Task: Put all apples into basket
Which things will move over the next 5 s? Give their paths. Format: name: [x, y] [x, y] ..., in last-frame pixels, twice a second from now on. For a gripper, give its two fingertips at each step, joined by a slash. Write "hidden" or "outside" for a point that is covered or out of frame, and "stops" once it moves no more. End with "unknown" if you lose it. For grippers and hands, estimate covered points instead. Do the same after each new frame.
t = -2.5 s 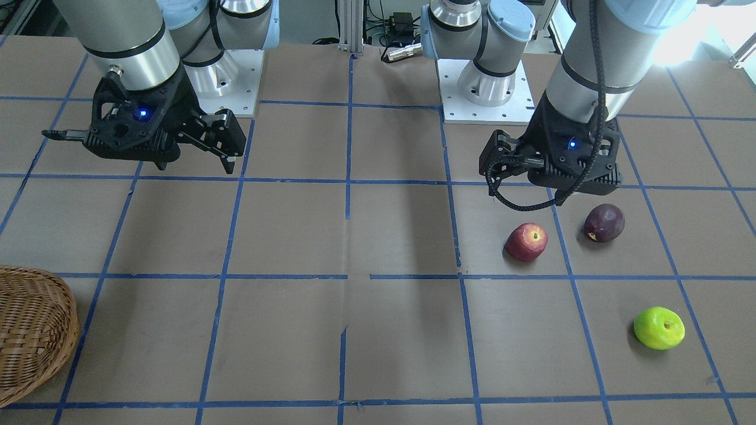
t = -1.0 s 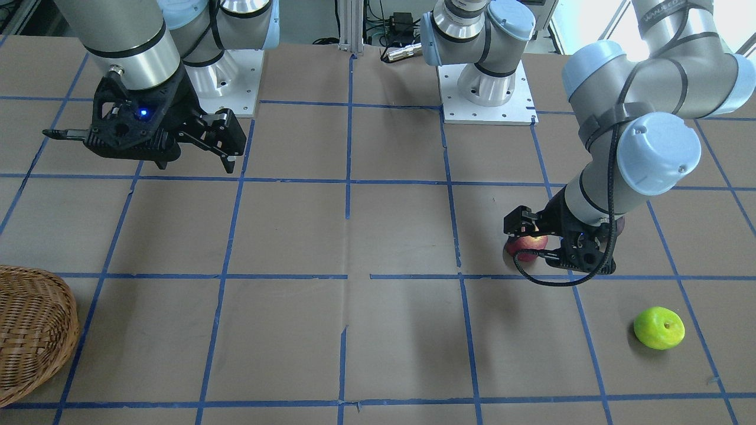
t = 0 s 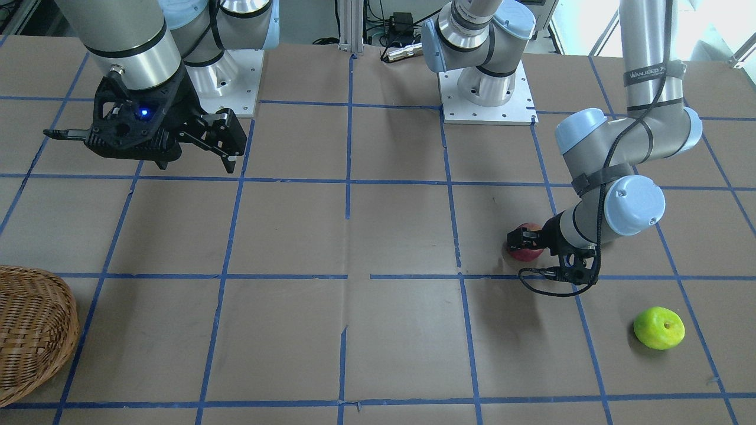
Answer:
red apple: [527, 242] [490, 244] [456, 246] hidden hidden hidden [323, 262] [323, 262] [322, 262] [319, 263] [316, 265]
robot's left gripper: [549, 251]/[511, 247] [540, 247]/[509, 243] [465, 249]/[429, 243] [370, 261]/[334, 255] [340, 256]/[297, 253] [430, 271]/[383, 265] [564, 257]/[519, 242] [627, 241]/[587, 220] [636, 239]/[600, 216] [621, 236]/[589, 212] [624, 235]/[596, 216]
robot's right gripper: [231, 168]/[170, 165] [231, 168]/[170, 165] [229, 168]/[168, 165] [223, 170]/[162, 166] [225, 179]/[165, 175] [241, 207]/[184, 201] [321, 249]/[270, 244] [352, 256]/[307, 254] [345, 257]/[304, 258] [340, 258]/[298, 259] [337, 259]/[297, 259]

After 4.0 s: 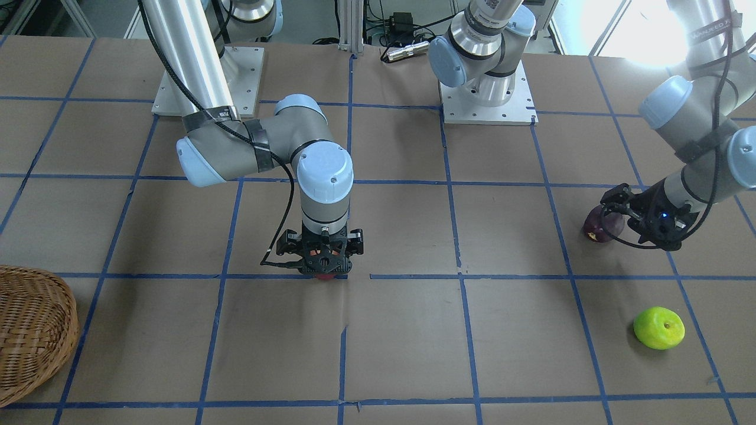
red apple: [323, 262] [319, 263] [316, 265] [275, 270] [121, 288] [18, 300] hidden hidden [6, 299] stops
dark purple apple: [604, 222] [607, 227] [610, 231] [587, 242] [485, 268] [398, 280] [341, 262] [323, 256] stops
robot's left gripper: [637, 239]/[601, 216] [621, 236]/[589, 213] [623, 234]/[596, 216] [628, 247]/[596, 229] [538, 272]/[500, 260] [404, 273]/[366, 268] [346, 249]/[311, 248] [352, 246]/[309, 247] [460, 268]/[413, 263] [619, 300]/[572, 283] [688, 321]/[640, 300]
robot's right gripper: [346, 257]/[304, 258] [340, 258]/[299, 259] [337, 259]/[297, 259] [319, 267]/[282, 266] [161, 282]/[115, 281] [10, 308]/outside outside [6, 308]/outside [133, 291]/[74, 302] [289, 259]/[238, 257] [338, 241]/[295, 237]

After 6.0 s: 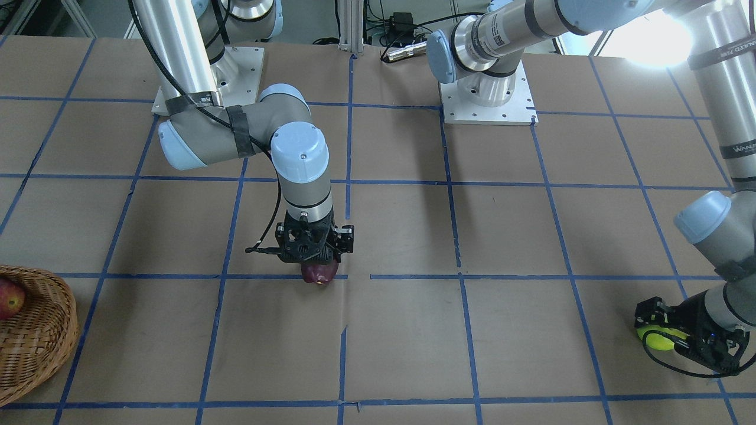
dark purple apple: [319, 264] [193, 289] [66, 314] [33, 326] [22, 335] [12, 344] stops
green apple: [660, 331] [572, 318] [483, 305] [417, 298] [357, 292] [300, 287] [300, 287] [300, 287] [281, 288] [248, 289] [216, 290]
robot's left gripper: [679, 344]/[638, 325] [665, 324]/[627, 305] [529, 309]/[485, 293] [353, 290]/[310, 283] [325, 278]/[281, 272] [352, 273]/[305, 266] [458, 264]/[407, 251] [521, 218]/[466, 206] [531, 203]/[474, 192] [536, 180]/[478, 171] [536, 174]/[478, 169]
robot's right gripper: [338, 257]/[304, 256] [259, 276]/[220, 276] [93, 298]/[47, 309] [47, 311]/outside [50, 300]/outside [137, 273]/[84, 285] [280, 254]/[232, 256] [321, 264]/[275, 265] [324, 279]/[280, 281] [323, 281]/[281, 285] [293, 282]/[251, 284]

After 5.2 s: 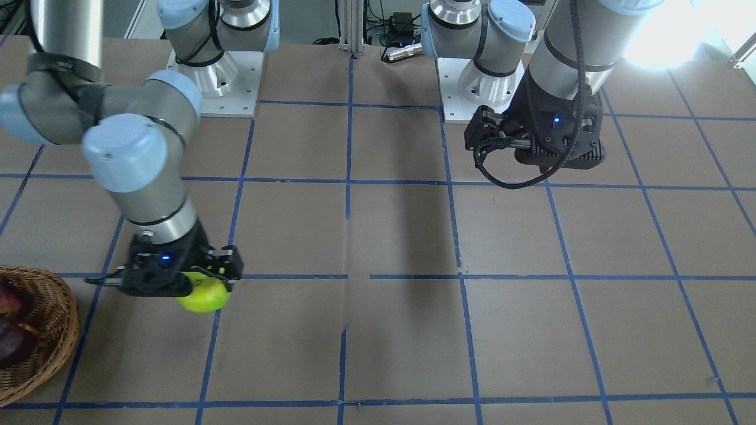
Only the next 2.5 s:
robot's right gripper: [228, 286]/[182, 286] [32, 297]/outside outside outside [30, 277]/outside [185, 197]/[119, 199]

